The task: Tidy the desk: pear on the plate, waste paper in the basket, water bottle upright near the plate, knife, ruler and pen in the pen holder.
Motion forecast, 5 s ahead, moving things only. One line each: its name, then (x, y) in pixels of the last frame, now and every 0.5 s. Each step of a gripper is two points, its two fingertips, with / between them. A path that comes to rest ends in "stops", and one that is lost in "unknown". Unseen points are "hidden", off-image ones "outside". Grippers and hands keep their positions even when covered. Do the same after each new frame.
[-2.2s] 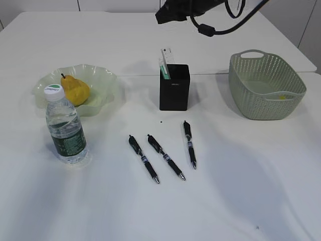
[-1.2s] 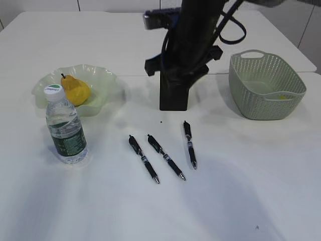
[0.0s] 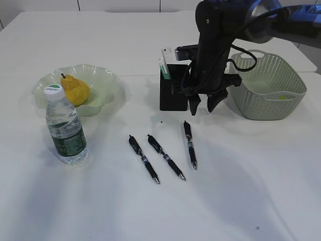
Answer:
black pen: (190, 145) (190, 145) (190, 145) (190, 145) (190, 145) (191, 145) (193, 146) (193, 131) (190, 99) (182, 60) (175, 48)
robot's right gripper: (194, 112)/(208, 109) (186, 123)/(200, 120) (184, 128)/(198, 125) (184, 133)/(198, 130) (185, 137)/(198, 134) (186, 137)/(194, 135) (187, 137)/(192, 136) (186, 124)/(191, 123) (188, 87)/(194, 86) (175, 45)/(181, 45) (172, 11)/(177, 10)

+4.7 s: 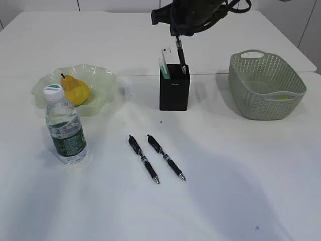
black pen: (179, 46) (172, 48) (165, 50) (164, 55) (170, 67) (178, 77) (180, 78) hidden hidden hidden hidden
robot's right gripper: (174, 30)/(180, 29) (167, 15)/(173, 14) (160, 39)/(164, 38) (161, 49)/(165, 48) (162, 55)/(168, 53) (165, 41)/(178, 37) (168, 50)/(183, 47) (156, 86)/(172, 82) (150, 124)/(164, 117) (151, 141)/(165, 135) (152, 144)/(165, 138)

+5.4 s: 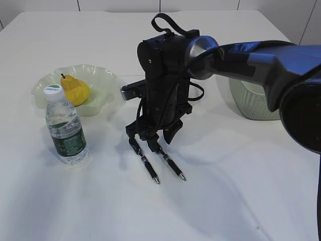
black pen: (167, 157) (167, 157) (167, 157) (167, 157) (167, 157) (167, 157) (164, 152) (151, 112) (164, 62) (180, 65) (190, 63)
robot's right gripper: (153, 147)/(166, 141) (154, 151)/(167, 144) (154, 148)/(164, 143) (154, 146)/(163, 142) (154, 146)/(164, 142) (154, 149)/(164, 144) (156, 146)/(160, 144) (139, 99)/(143, 97) (153, 46)/(158, 45) (172, 49)/(177, 48) (184, 46)/(189, 45)

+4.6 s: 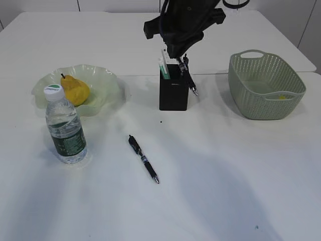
black pen: (183, 69) (192, 62) (184, 50) (174, 47) (172, 52) (174, 58) (177, 64) (177, 69) (175, 73) (174, 78) (174, 79)
robot's right gripper: (173, 53)/(178, 52) (187, 45)/(191, 44) (177, 35)/(181, 35) (169, 32)/(173, 31) (165, 37)/(169, 36) (170, 42)/(173, 41) (173, 52)/(177, 51) (171, 59)/(181, 58) (170, 42)/(183, 42) (159, 51)/(173, 48) (149, 77)/(163, 73)

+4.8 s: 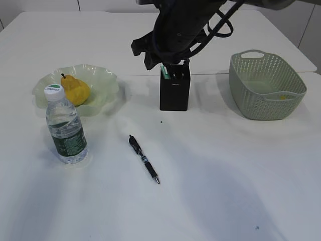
robot's right gripper: (149, 65)/(163, 62) (153, 89)/(168, 85) (145, 104)/(160, 99) (121, 122)/(135, 115) (121, 128)/(135, 121) (123, 141)/(136, 134) (126, 145)/(139, 138) (129, 151)/(141, 144) (132, 149)/(144, 142) stops

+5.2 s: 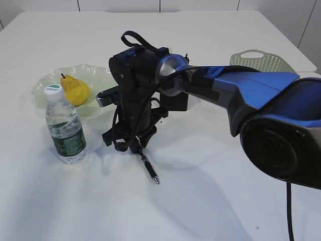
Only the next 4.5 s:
black pen: (144, 160) (146, 153) (153, 115) (181, 70) (194, 48) (187, 38) (180, 37) (177, 41) (174, 50) (175, 64)
robot's right gripper: (134, 149)/(142, 144) (136, 147)/(140, 145) (138, 105)/(142, 103) (181, 41)/(186, 40) (183, 30)/(188, 29) (179, 18)/(183, 17) (174, 26)/(178, 25) (173, 23)/(177, 22) (171, 34)/(174, 34) (172, 50)/(175, 50)

